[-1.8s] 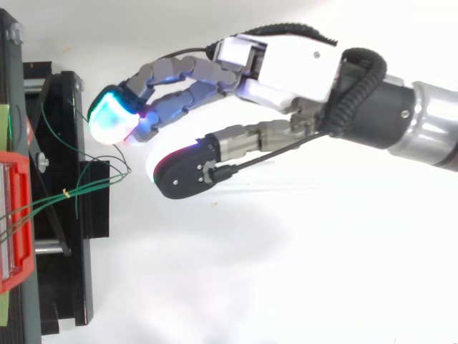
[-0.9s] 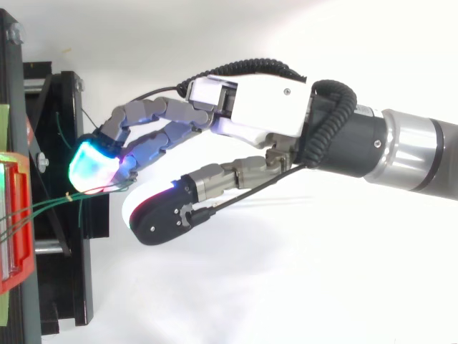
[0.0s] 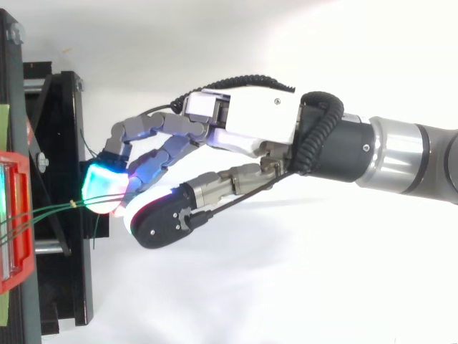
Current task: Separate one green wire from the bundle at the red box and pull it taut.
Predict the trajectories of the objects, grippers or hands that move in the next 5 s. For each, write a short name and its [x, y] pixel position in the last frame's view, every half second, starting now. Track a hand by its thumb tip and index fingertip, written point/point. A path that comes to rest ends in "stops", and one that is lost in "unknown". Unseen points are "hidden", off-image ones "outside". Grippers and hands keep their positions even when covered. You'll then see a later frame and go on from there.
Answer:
green wire bundle: [81, 194] [82, 190] [84, 194] [84, 193] [86, 188] [87, 183] [90, 186] [92, 196] [93, 198] [93, 197] [93, 192]
robot hand with glowing fingertips: [131, 232]/[102, 212] [120, 204]/[102, 194] [117, 224]/[101, 206] [105, 250]/[89, 228] [104, 240]/[89, 220] [106, 223]/[93, 204] [104, 226]/[92, 207] [100, 244]/[86, 223] [101, 251]/[91, 231] [100, 251]/[95, 235] [89, 237]/[93, 228]

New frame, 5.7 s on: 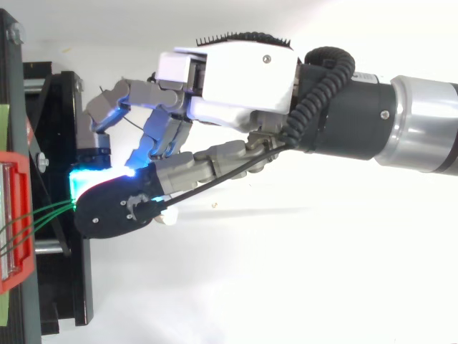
green wire bundle: [94, 186] [97, 179] [106, 182] [107, 180] [107, 180] [106, 181] [105, 186] [107, 188] [107, 185] stops
robot hand with glowing fingertips: [74, 217]/[90, 219] [77, 226]/[87, 220] [99, 229]/[107, 214] [103, 229]/[111, 212] [104, 231]/[111, 212] [92, 218]/[107, 211] [103, 241]/[107, 216] [107, 242]/[107, 219] [113, 243]/[108, 214] [104, 228]/[115, 210] [108, 232]/[116, 211]

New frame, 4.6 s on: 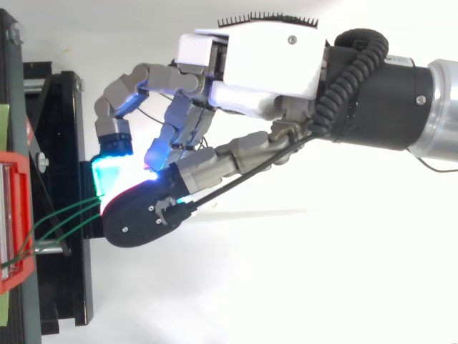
green wire bundle: [109, 186] [110, 185] [110, 189] [110, 193] [111, 197] [112, 196] [113, 190] [113, 181] [112, 182] stops
robot hand with glowing fingertips: [102, 224]/[117, 209] [106, 230]/[116, 212] [96, 221]/[115, 214] [95, 224]/[114, 216] [98, 229]/[114, 217] [94, 222]/[114, 217] [102, 236]/[111, 218] [103, 224]/[111, 207] [98, 224]/[108, 209] [92, 224]/[106, 211] [90, 224]/[104, 212]

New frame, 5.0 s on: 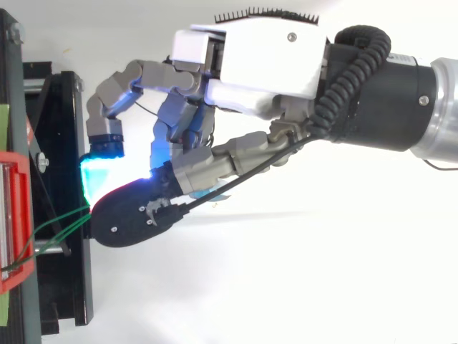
green wire bundle: [111, 185] [111, 186] [112, 187] [112, 184] [112, 184] [114, 184] [121, 178] [117, 179] stops
robot hand with glowing fingertips: [90, 224]/[104, 212] [98, 231]/[106, 211] [103, 234]/[108, 210] [97, 225]/[108, 210] [98, 228]/[108, 211] [108, 236]/[112, 212] [107, 214]/[125, 210] [97, 226]/[111, 212] [83, 218]/[103, 214] [94, 220]/[109, 213] [96, 219]/[107, 211]

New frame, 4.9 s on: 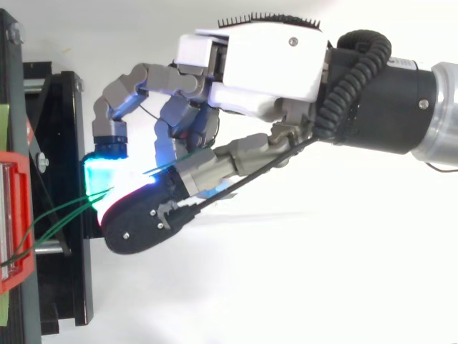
green wire bundle: [114, 179] [114, 176] [114, 174] [116, 171] [114, 177] [114, 180] [111, 182] [125, 181] [125, 180] stops
robot hand with glowing fingertips: [101, 230]/[107, 213] [89, 206]/[106, 207] [89, 208]/[104, 206] [92, 201]/[107, 202] [104, 226]/[108, 208] [104, 231]/[108, 213] [86, 229]/[96, 216] [110, 221]/[125, 214] [120, 232]/[125, 212] [112, 224]/[124, 213] [127, 235]/[124, 210]

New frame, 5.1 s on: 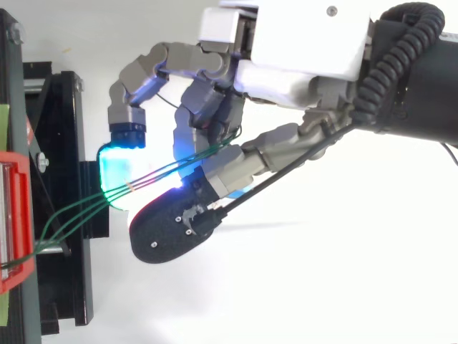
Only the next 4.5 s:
green wire bundle: [127, 177] [125, 167] [125, 166] [125, 162] [125, 162] [125, 164] stops
robot hand with glowing fingertips: [130, 237]/[125, 210] [113, 216]/[122, 201] [97, 205]/[115, 199] [95, 200]/[116, 194] [100, 208]/[118, 193] [110, 223]/[119, 196] [101, 211]/[118, 197] [96, 204]/[116, 197] [94, 200]/[114, 197] [94, 199]/[113, 197]

